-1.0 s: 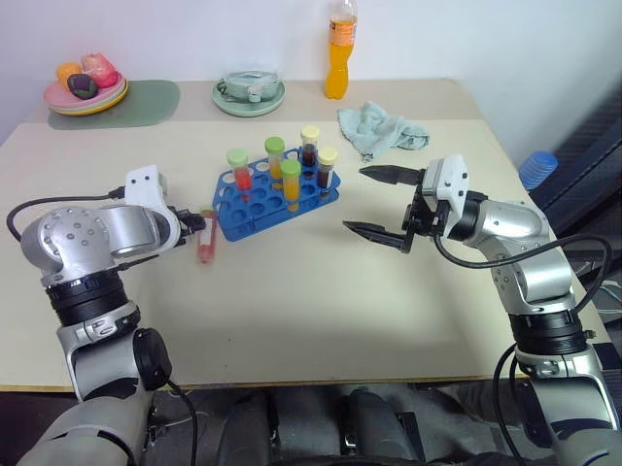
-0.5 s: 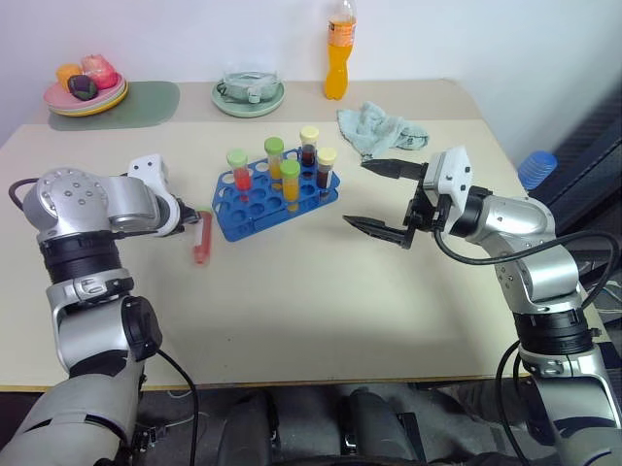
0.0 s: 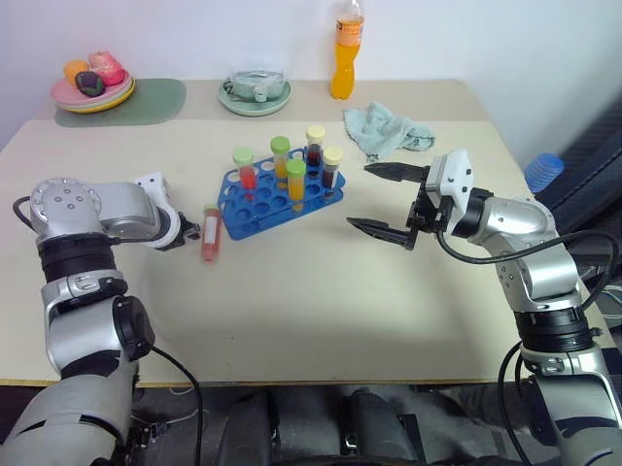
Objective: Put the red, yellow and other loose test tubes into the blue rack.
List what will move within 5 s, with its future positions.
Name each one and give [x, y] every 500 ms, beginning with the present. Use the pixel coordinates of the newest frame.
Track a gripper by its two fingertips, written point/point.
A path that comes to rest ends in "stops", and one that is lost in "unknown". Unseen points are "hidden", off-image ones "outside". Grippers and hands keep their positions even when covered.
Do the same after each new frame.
red test tube with green cap: [211, 234] [216, 232] [209, 233] [189, 238] [179, 239] [181, 239] [177, 238] [217, 176] [256, 162] [263, 168] [269, 179]
left gripper: [199, 233]/[175, 230] [194, 224]/[169, 221] [216, 236]/[191, 232] [197, 235]/[174, 233] [187, 233]/[168, 233] [189, 234]/[171, 234] [185, 232]/[168, 235] [232, 178]/[210, 170] [269, 163]/[249, 155] [275, 169]/[256, 159] [281, 180]/[260, 172]
right gripper: [363, 168]/[346, 218] [368, 169]/[351, 219] [368, 171]/[352, 221] [369, 171]/[353, 221] [369, 172]/[353, 222] [369, 174]/[353, 222] [369, 174]/[353, 222] [387, 191]/[365, 235] [408, 207]/[377, 249] [411, 222]/[379, 262] [408, 213]/[376, 255]

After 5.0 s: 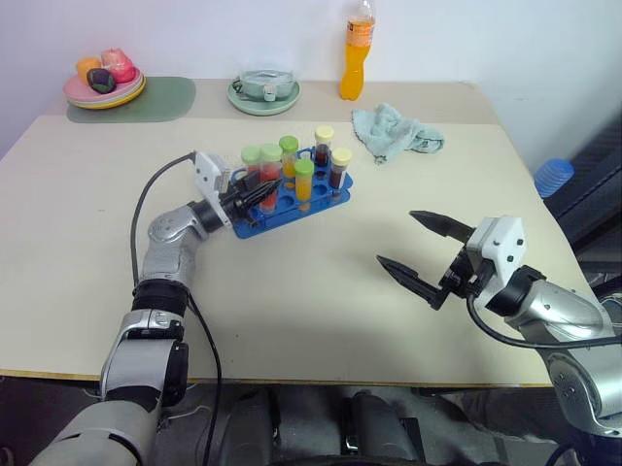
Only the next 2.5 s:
red test tube with green cap: [269, 179] [271, 181] [270, 185] [267, 195] stops
left gripper: [281, 180]/[260, 172] [282, 182]/[262, 175] [283, 195]/[261, 183] [282, 223]/[259, 197] [264, 249]/[240, 223] [255, 257]/[228, 232]
right gripper: [408, 213]/[376, 255] [410, 211]/[377, 254] [413, 211]/[381, 253] [421, 214]/[389, 252] [455, 230]/[421, 262] [469, 238]/[435, 270]

